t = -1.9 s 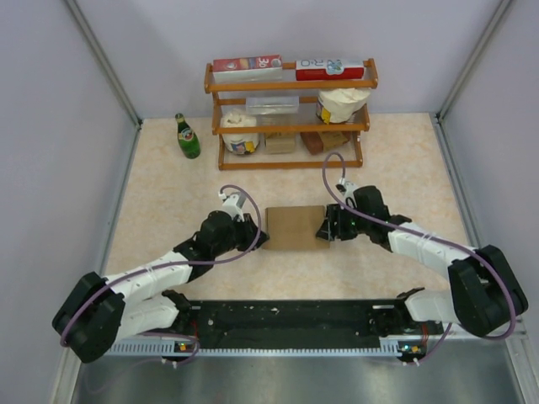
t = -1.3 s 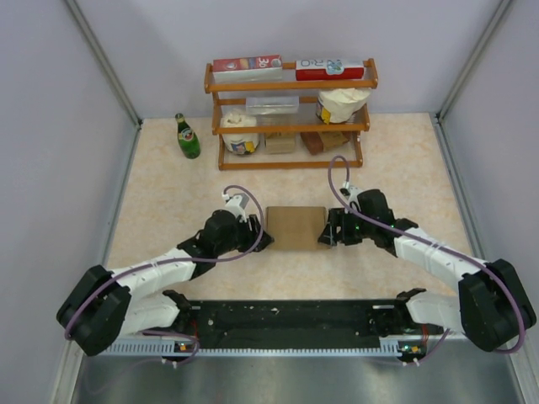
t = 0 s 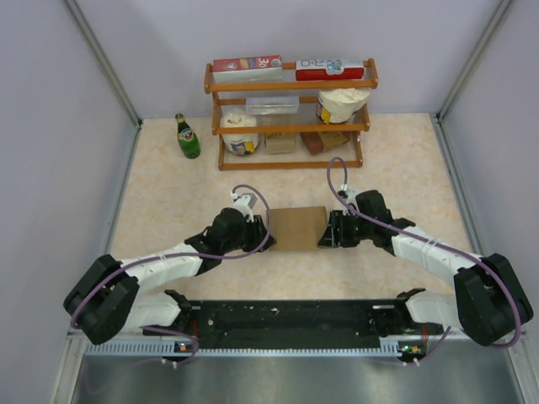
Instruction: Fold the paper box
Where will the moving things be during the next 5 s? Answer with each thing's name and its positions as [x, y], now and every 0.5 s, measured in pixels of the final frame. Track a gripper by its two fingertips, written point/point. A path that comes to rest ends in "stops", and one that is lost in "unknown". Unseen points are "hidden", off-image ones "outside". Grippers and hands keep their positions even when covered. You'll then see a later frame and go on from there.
robot's left gripper: [269, 240]/[275, 240] [266, 242]/[273, 243] [265, 241]/[272, 242] [265, 240]/[272, 241] [265, 240]/[272, 241] [261, 239]/[269, 240] [256, 232]/[265, 233] [255, 221]/[265, 222] [267, 234]/[267, 234] [282, 248]/[282, 248] [286, 255]/[286, 255]
robot's right gripper: [319, 244]/[328, 243] [318, 244]/[328, 243] [323, 238]/[334, 237] [314, 210]/[316, 209] [309, 210]/[311, 210] [307, 208]/[309, 207] [306, 209]/[308, 208] [311, 210]/[313, 209] [325, 213]/[328, 213] [315, 227]/[318, 226] [314, 240]/[317, 239]

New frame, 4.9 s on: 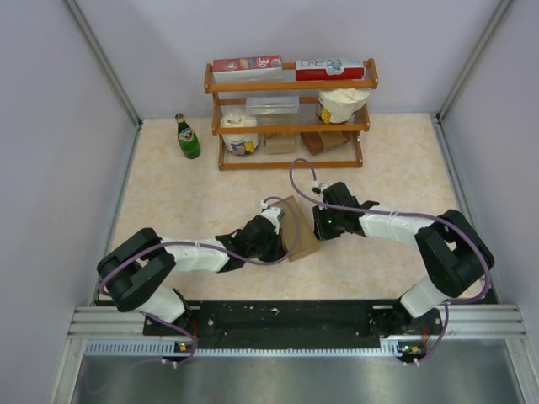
brown cardboard box: [294, 229] [300, 233] stops
robot's left gripper: [286, 254]/[286, 254] [282, 256]/[282, 256] [265, 228]/[265, 228] [279, 219]/[279, 219] [284, 218]/[284, 218] [271, 242]/[271, 242] [290, 259]/[290, 259] [278, 262]/[280, 262] [241, 253]/[266, 255] [229, 248]/[257, 250] [232, 228]/[260, 231]
robot's right gripper: [314, 238]/[317, 237] [320, 247]/[323, 246] [327, 218]/[330, 218] [318, 218]/[319, 218] [316, 218]/[317, 218] [334, 241]/[335, 241] [321, 256]/[322, 256] [325, 253]/[329, 253] [338, 243]/[360, 244] [349, 227]/[372, 230] [346, 220]/[368, 219]

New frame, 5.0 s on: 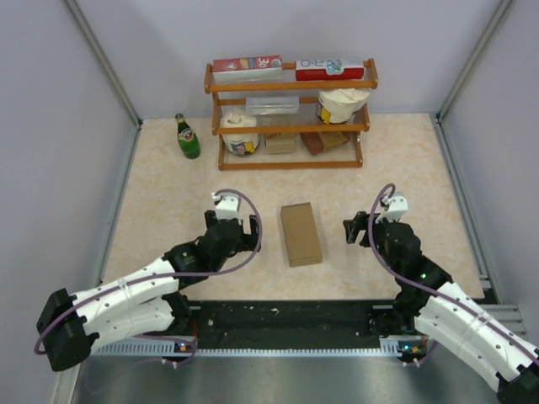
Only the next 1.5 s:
robot's left gripper: [230, 227]/[259, 230] [194, 225]/[221, 218] [195, 234]/[221, 227] [199, 233]/[225, 227]
robot's right gripper: [346, 220]/[369, 218] [366, 210]/[387, 214] [369, 210]/[391, 214] [370, 209]/[392, 214]

